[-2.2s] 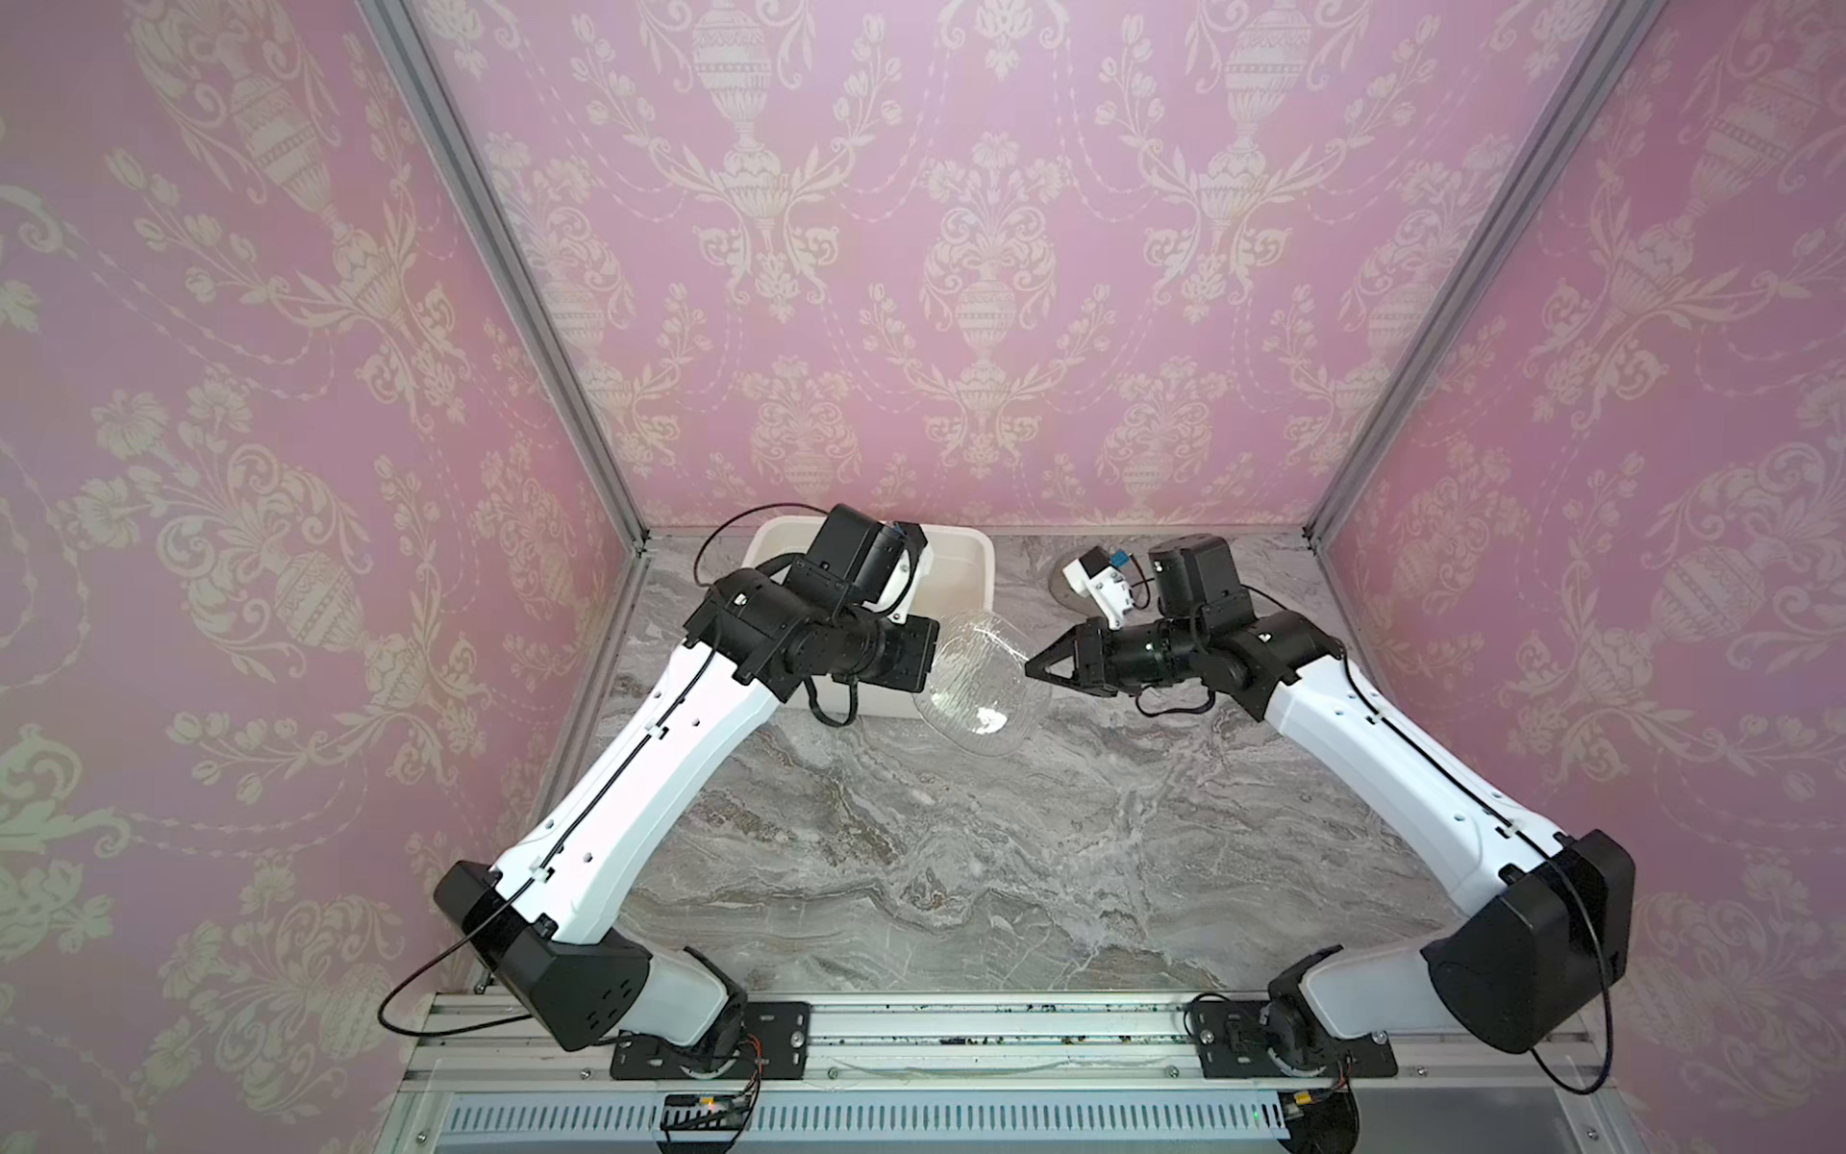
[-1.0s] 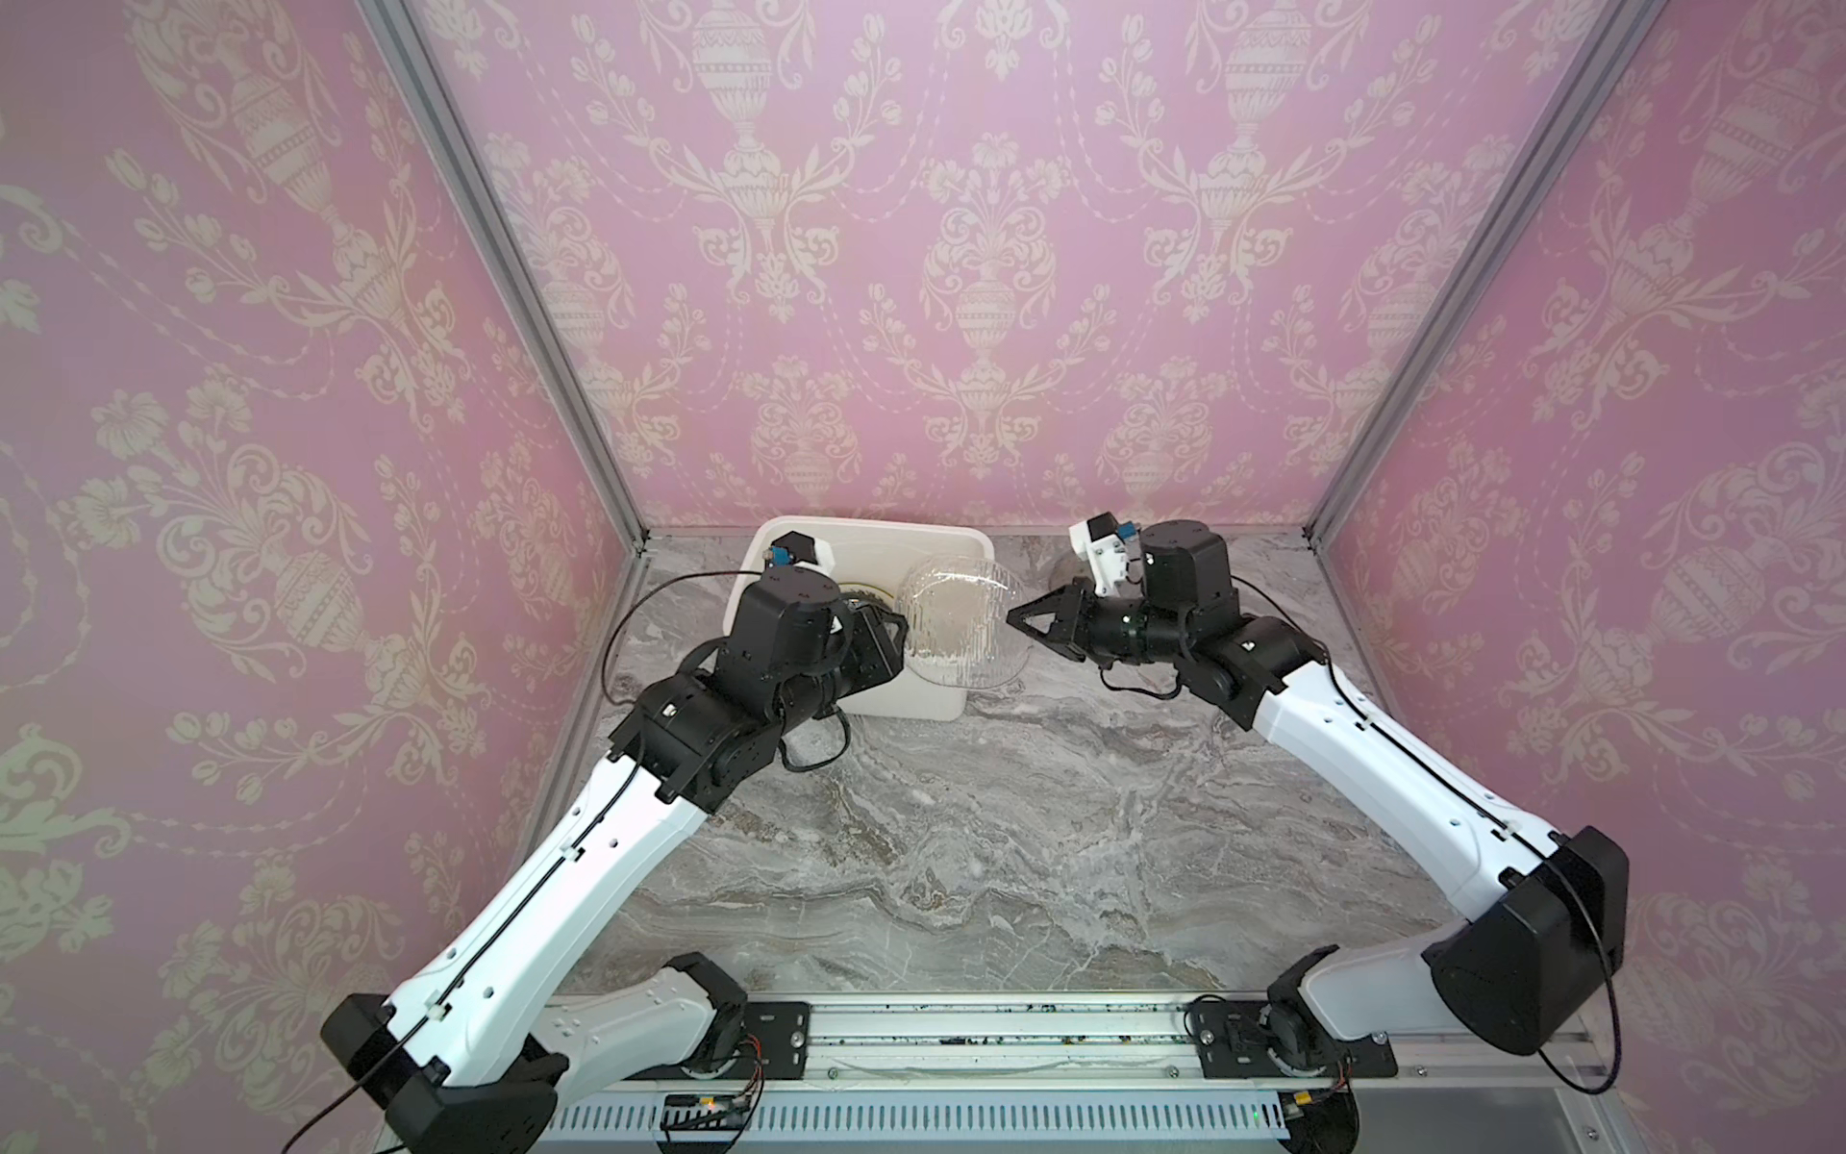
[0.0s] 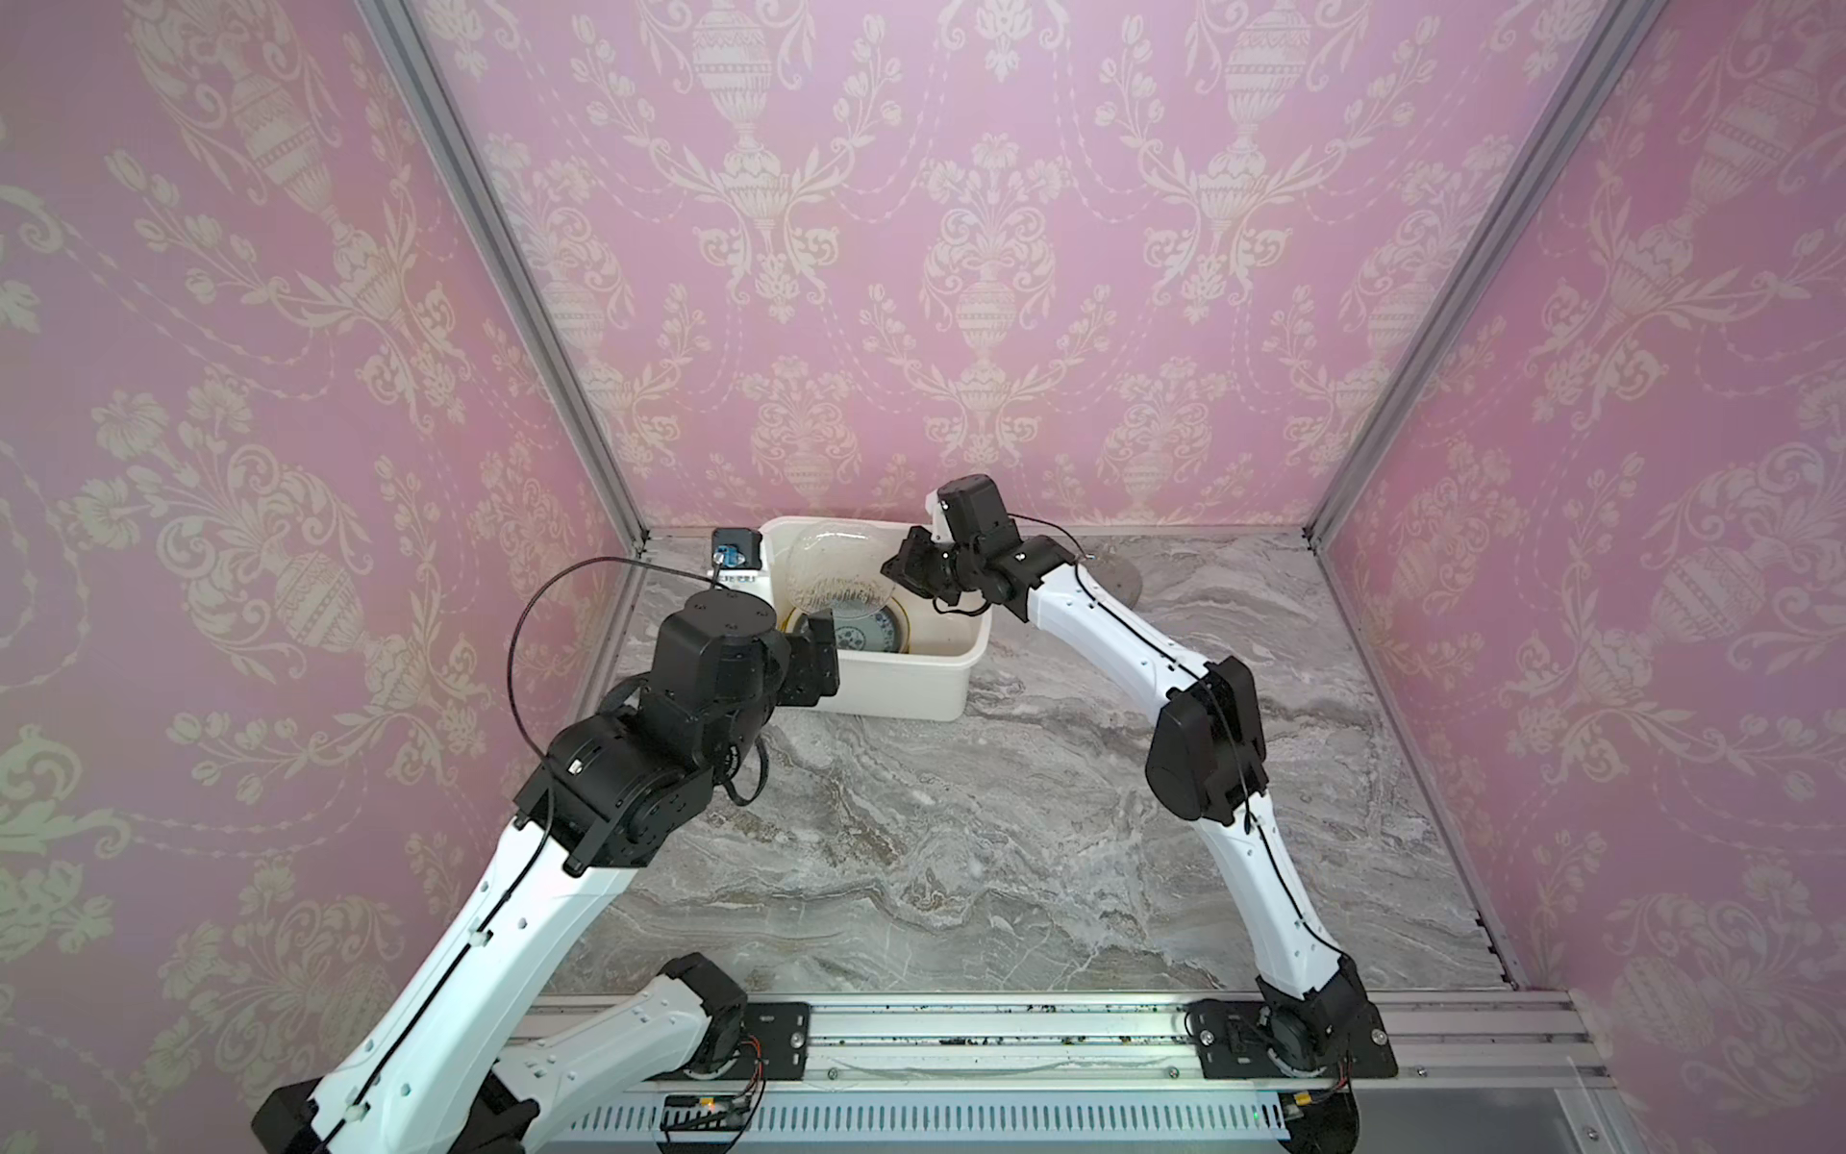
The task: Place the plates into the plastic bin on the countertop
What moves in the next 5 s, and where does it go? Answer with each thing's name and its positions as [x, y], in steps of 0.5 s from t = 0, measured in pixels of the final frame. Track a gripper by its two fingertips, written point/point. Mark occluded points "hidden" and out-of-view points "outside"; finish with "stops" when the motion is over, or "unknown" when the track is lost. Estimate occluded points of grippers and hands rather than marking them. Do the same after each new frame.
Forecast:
clear glass plate: [839, 583] [842, 613] [846, 624] [847, 625] [848, 626] [848, 626] [848, 626] [848, 626] hidden hidden hidden
robot's left gripper: [747, 616]/[829, 617] [748, 617]/[840, 624] [746, 617]/[842, 625] [743, 616]/[840, 625] [736, 616]/[834, 623] [755, 625]/[851, 630] [797, 628]/[885, 627] [854, 616]/[937, 615] [879, 626]/[959, 628] stops
robot's right gripper: [883, 567]/[886, 568] [881, 602]/[883, 603] [876, 609]/[883, 612] [872, 605]/[890, 614] [874, 572]/[903, 583] [913, 515]/[948, 525] [1082, 549]/[1118, 564] [1135, 603]/[1166, 628] [1111, 620]/[1135, 643] [1109, 613]/[1120, 624] [1123, 633]/[1123, 634]

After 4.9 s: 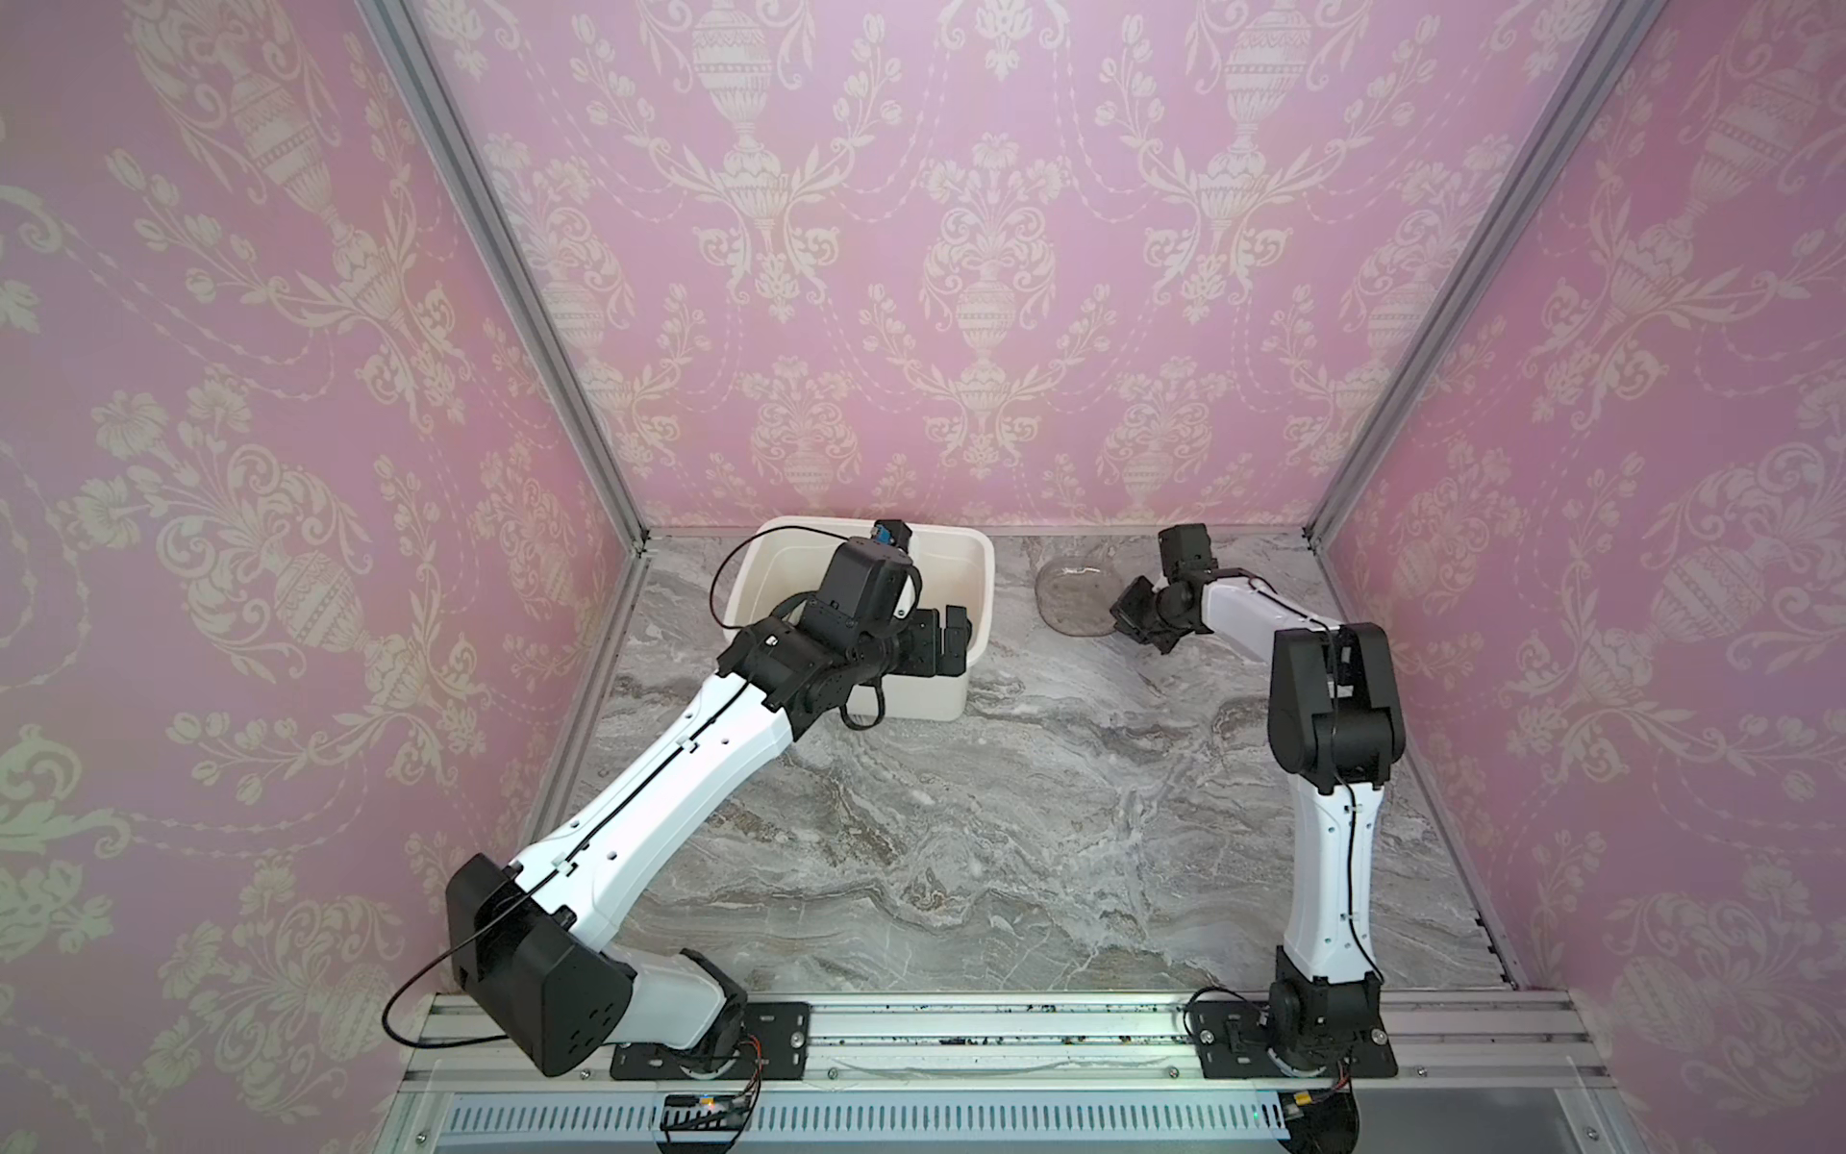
smoky grey glass plate: [1082, 594] [1108, 692] [1101, 782] [1105, 829] [1097, 834] [1101, 834] [1079, 834] [1070, 819] [1070, 738] [1050, 747] [1046, 742]
robot's left gripper: [890, 625]/[968, 629] [908, 652]/[986, 664] [946, 760]/[1015, 752] [941, 787]/[1006, 769] [947, 791]/[1012, 774] [956, 799]/[1019, 782] [962, 804]/[1024, 786] [962, 804]/[1025, 786] [967, 752]/[1026, 747] [979, 728]/[1013, 728] [989, 721]/[994, 721]
robot's right gripper: [1119, 625]/[1120, 625] [1153, 721]/[1154, 722] [1157, 815]/[1158, 816] [1155, 866]/[1157, 867] [1127, 854]/[1165, 878] [1132, 832]/[1180, 852] [1122, 831]/[1133, 836] [1120, 838]/[1122, 839] [1122, 762]/[1124, 763] [1102, 767]/[1103, 768] [1096, 756]/[1100, 758]

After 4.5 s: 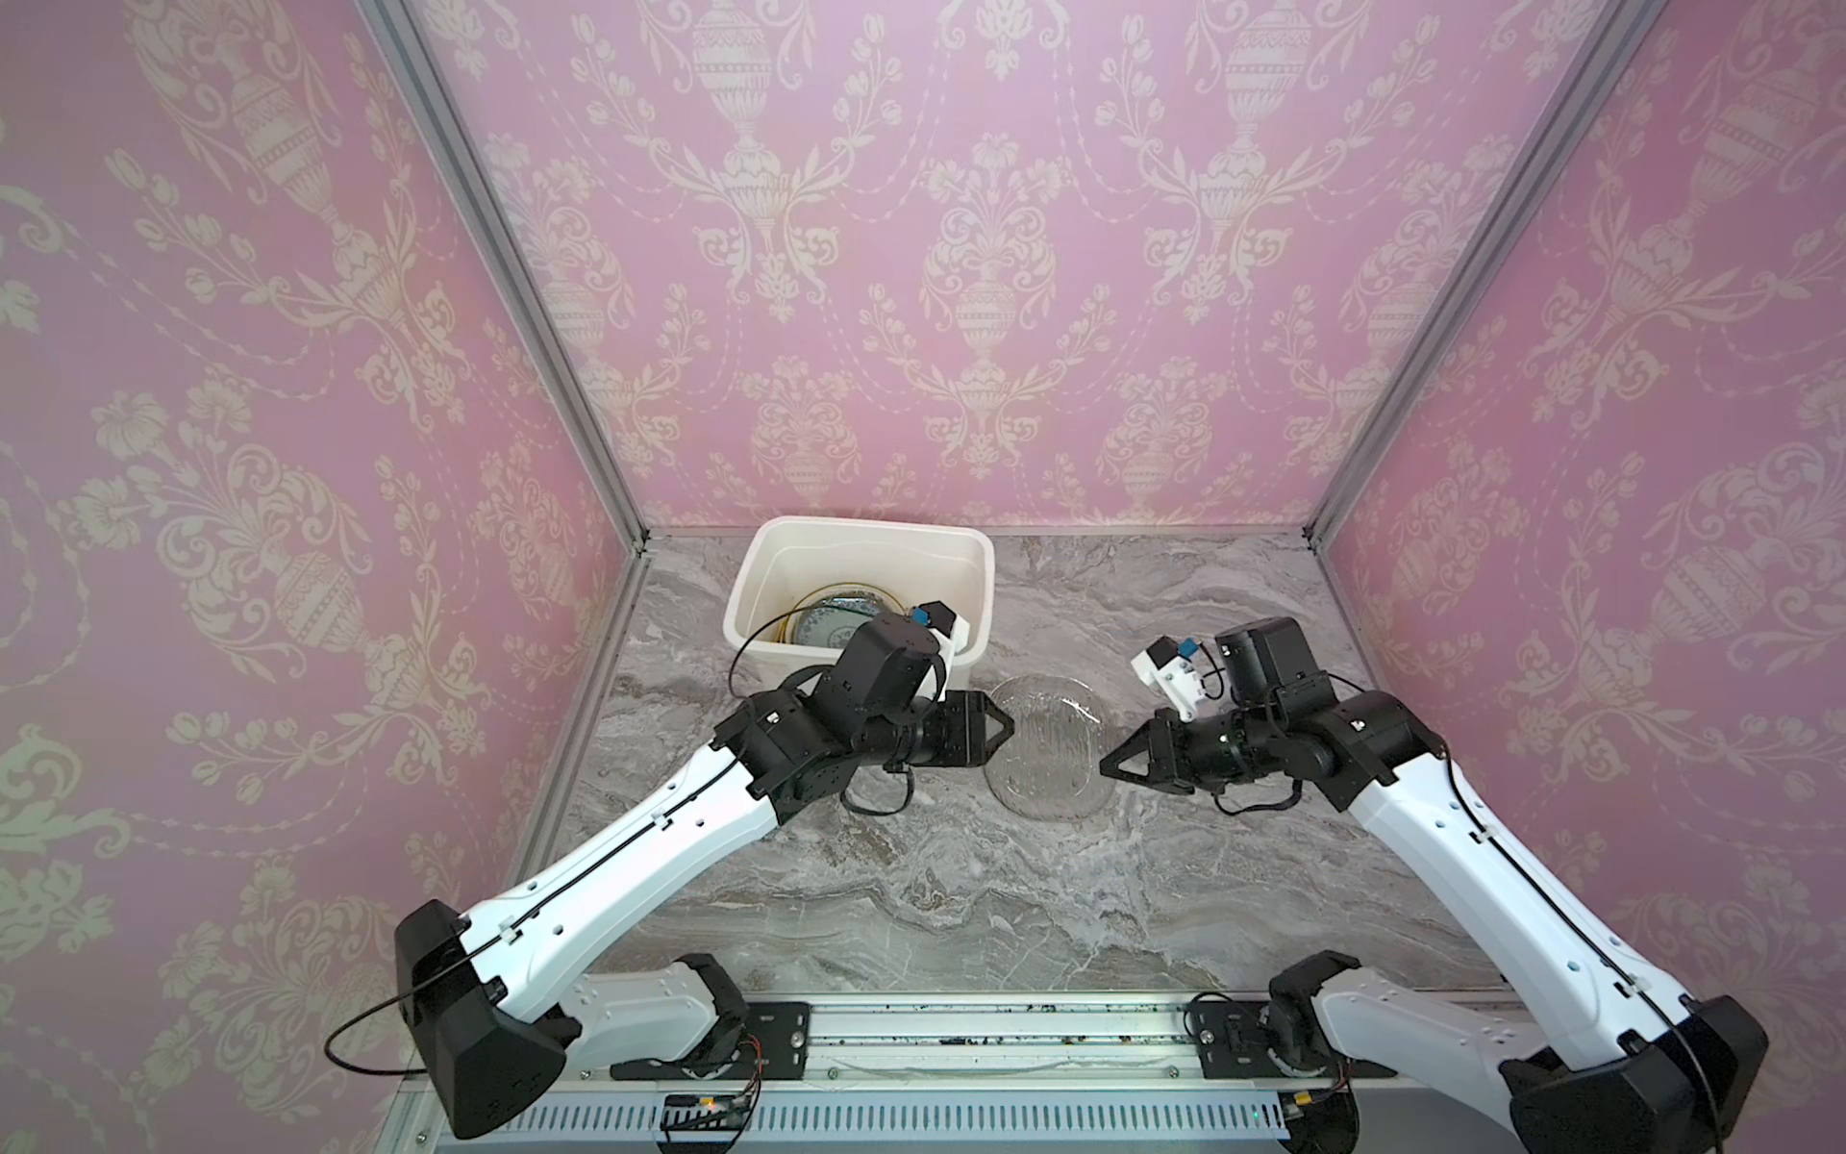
smoky grey glass plate: [1050, 747] [1045, 742] [1041, 736] [1025, 710] [975, 594] [842, 542] [831, 594] [837, 619] stops
robot's left gripper: [981, 728]/[1012, 727] [989, 721]/[995, 721] [990, 721]/[994, 720] [969, 714]/[1011, 702] [818, 630]/[905, 635] [696, 630]/[802, 635] [716, 623]/[819, 633] [724, 621]/[826, 633] [717, 619]/[820, 632] [696, 622]/[803, 633] [656, 639]/[768, 646]
robot's right gripper: [1102, 768]/[1103, 768] [1093, 753]/[1101, 757] [1080, 722]/[1083, 723] [1080, 705]/[1082, 707] [1020, 598]/[1023, 601] [883, 543]/[886, 545] [862, 591]/[866, 593] [862, 613]/[865, 615] [861, 609]/[871, 615] [868, 589]/[888, 600] [873, 554]/[901, 566]

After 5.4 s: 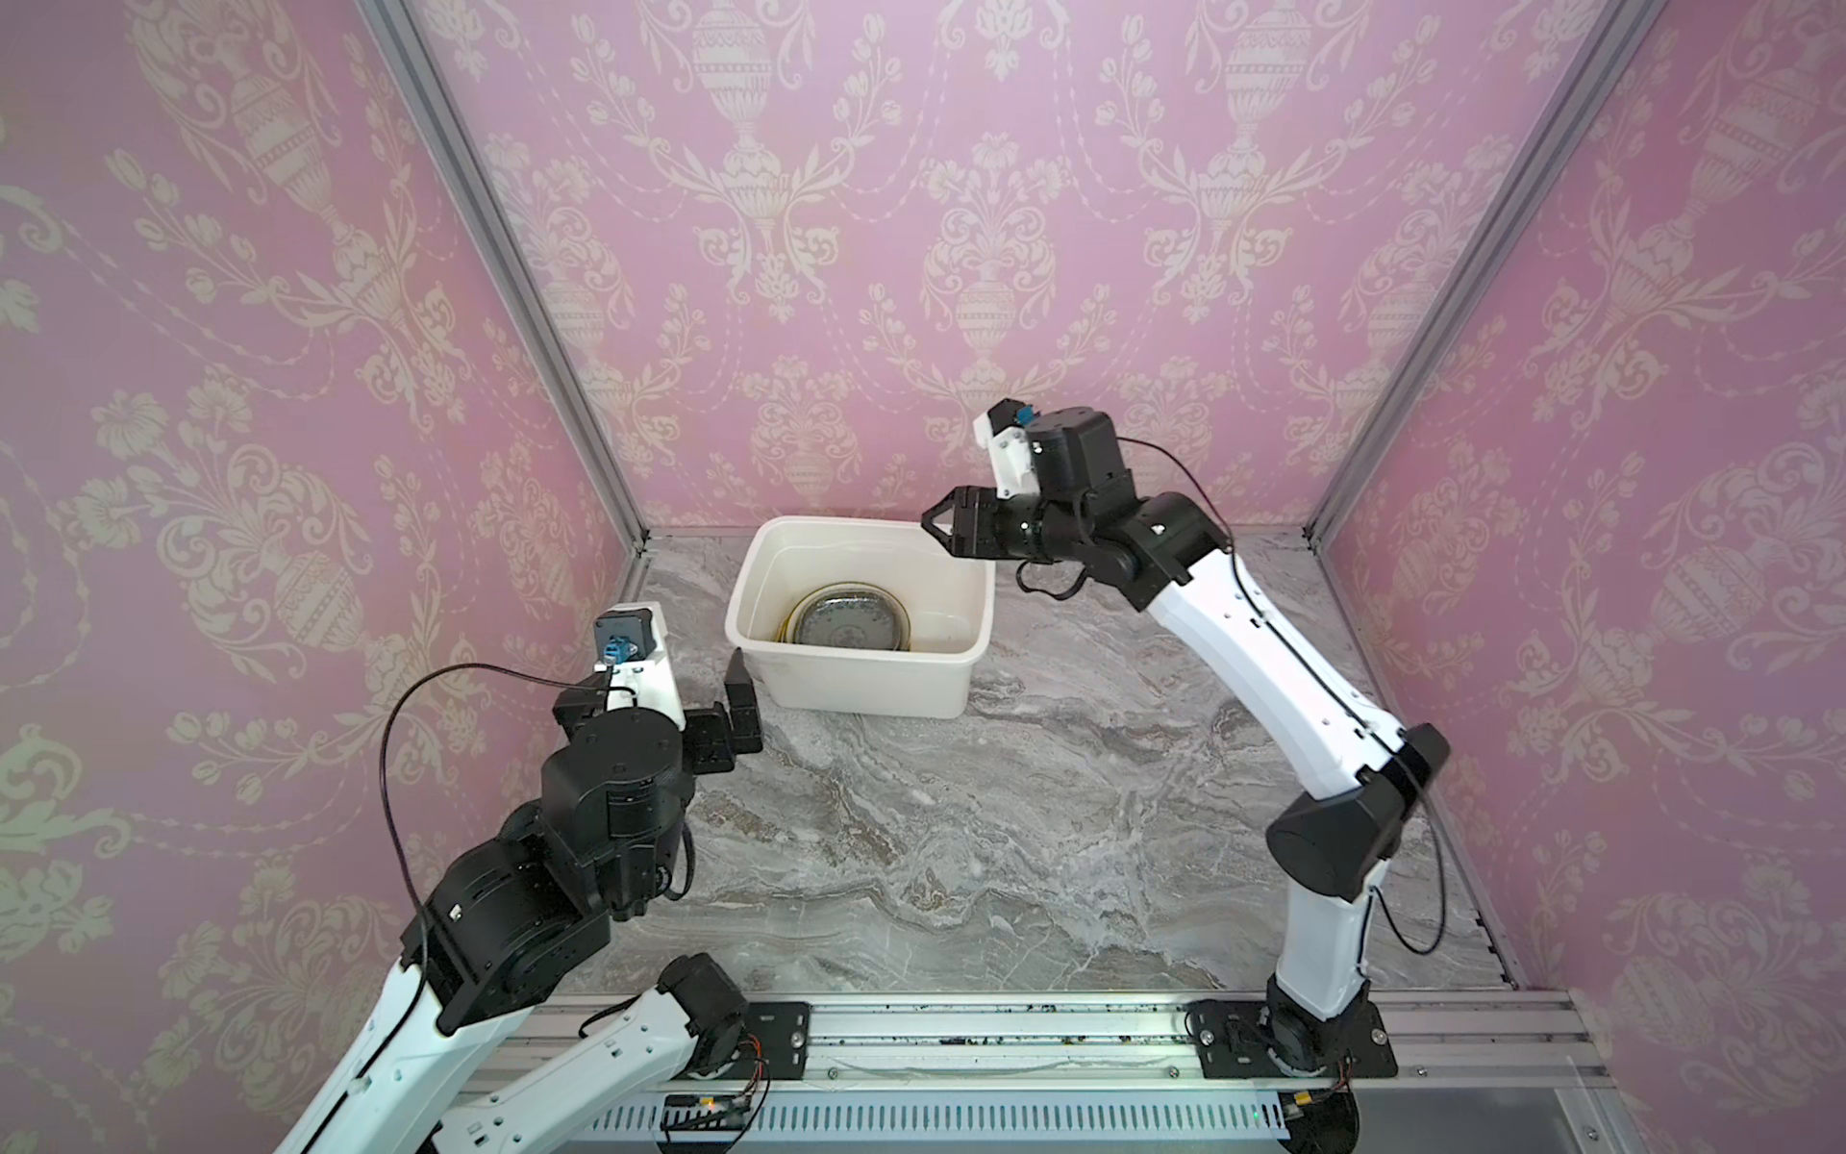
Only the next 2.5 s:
robot's left gripper: [628, 663]/[740, 655] [603, 674]/[701, 642] [609, 774]/[679, 727] [665, 730]/[732, 704] [706, 700]/[775, 691] [702, 698]/[772, 690]
robot's right gripper: [927, 519]/[962, 520] [1180, 584]/[1242, 586] [1214, 718]/[1274, 728] [1174, 707]/[1231, 706] [1165, 685]/[1233, 683] [1168, 685]/[1235, 684]

